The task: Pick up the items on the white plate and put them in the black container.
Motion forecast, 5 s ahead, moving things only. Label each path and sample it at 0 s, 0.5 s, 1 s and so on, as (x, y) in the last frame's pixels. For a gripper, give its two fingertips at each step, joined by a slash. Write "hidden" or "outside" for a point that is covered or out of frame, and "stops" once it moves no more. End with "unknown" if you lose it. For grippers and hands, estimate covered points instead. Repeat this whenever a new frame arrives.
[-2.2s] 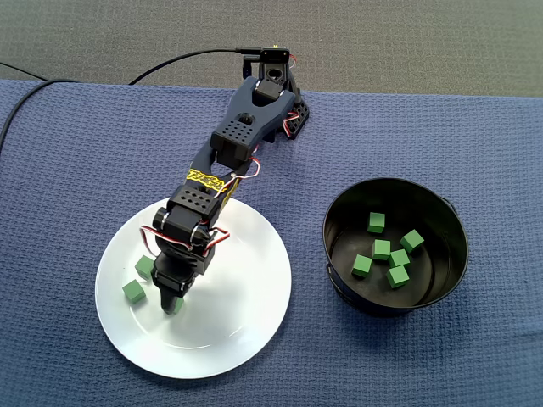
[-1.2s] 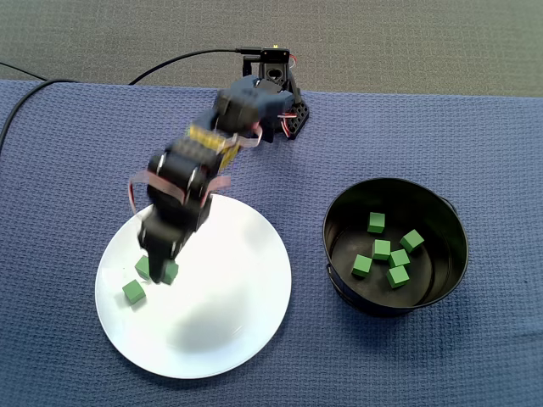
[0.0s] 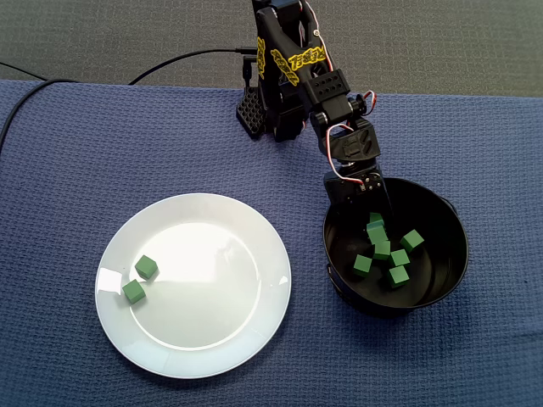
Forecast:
green cube: (377, 232) (383, 235) (389, 238) stops
green cube: (146, 267) (146, 267) (146, 267) (146, 267) (146, 267) (146, 267) (146, 267) (144, 244) (161, 228) (260, 233) (359, 239)
gripper: (370, 244)/(373, 243) (342, 240)/(366, 239) (200, 218)/(220, 230) (140, 228)/(156, 245) (128, 241)/(143, 259) (133, 256)/(149, 275) (140, 265)/(150, 276) (139, 264)/(140, 266) (164, 222)/(165, 223) (388, 208)/(392, 207) (375, 243)/(378, 243)

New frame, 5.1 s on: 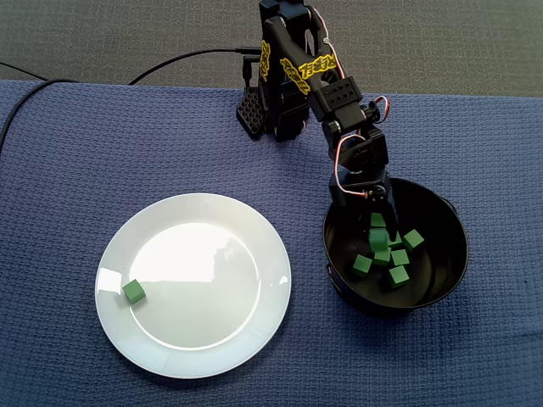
green cube: (378, 240) (387, 253) stops
green cube: (134, 292) (134, 292) (134, 292) (134, 291) (133, 291) (132, 289) (130, 283) (199, 259) (317, 223) (383, 209) (372, 230)
gripper: (370, 244)/(376, 244) (330, 226)/(356, 231) (154, 210)/(167, 227) (103, 244)/(107, 265) (116, 266)/(125, 287) (119, 278)/(128, 297) (118, 281)/(119, 284) (89, 265)/(90, 268) (249, 178)/(253, 178) (376, 239)/(380, 237) (367, 244)/(377, 241)

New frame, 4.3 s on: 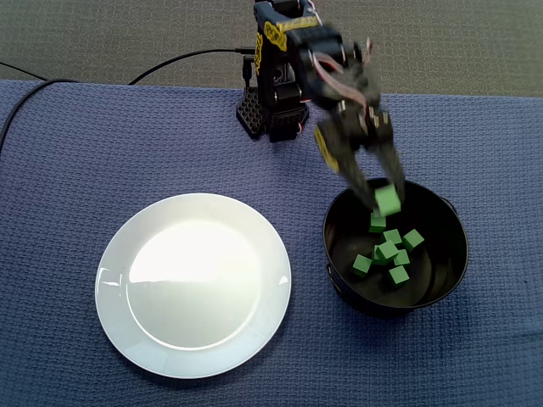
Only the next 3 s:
green cube: (387, 201) (376, 222) (370, 234) stops
gripper: (375, 202)/(379, 200) (375, 244)/(378, 243) (362, 234)/(386, 228) (288, 165)/(305, 164) (261, 191)/(262, 191) (264, 181)/(265, 181) (264, 180)/(270, 180)

